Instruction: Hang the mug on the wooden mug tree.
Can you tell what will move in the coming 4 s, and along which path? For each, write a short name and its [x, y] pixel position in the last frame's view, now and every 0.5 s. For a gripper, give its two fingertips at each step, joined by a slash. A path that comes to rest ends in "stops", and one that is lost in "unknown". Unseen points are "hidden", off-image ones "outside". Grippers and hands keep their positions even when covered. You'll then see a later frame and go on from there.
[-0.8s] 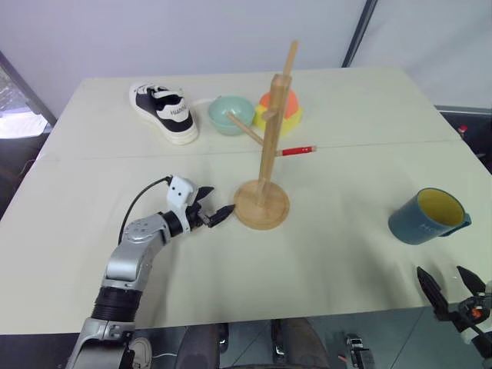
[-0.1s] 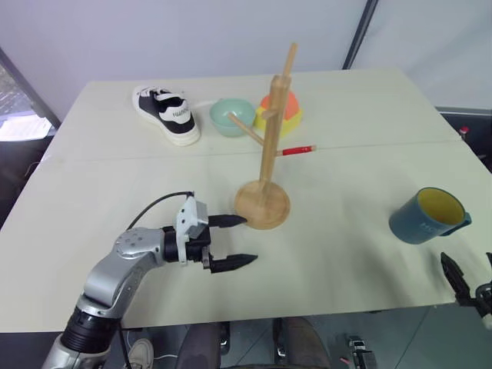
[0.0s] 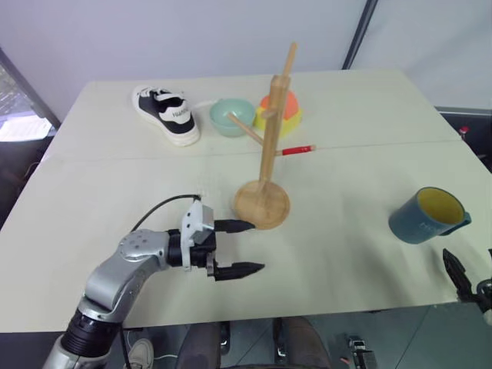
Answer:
blue mug with yellow interior: [427, 216] [427, 216] [421, 212] [414, 211] [392, 213] [327, 192] [322, 183] [301, 185] [293, 187]
left gripper: [255, 226]/[265, 265] [267, 229]/[277, 271] [268, 228]/[279, 271] [262, 224]/[274, 266] [243, 210]/[258, 246] [223, 186]/[239, 219] [226, 178]/[244, 214] [225, 177]/[243, 214] [218, 175]/[239, 210]
right gripper: [444, 248]/[489, 249] [445, 235]/[489, 235] [432, 224]/[473, 223] [418, 221]/[446, 220] [400, 214]/[411, 207] [322, 158]/[324, 153] [314, 150]/[315, 145] [303, 152]/[306, 129] [309, 143]/[319, 111]

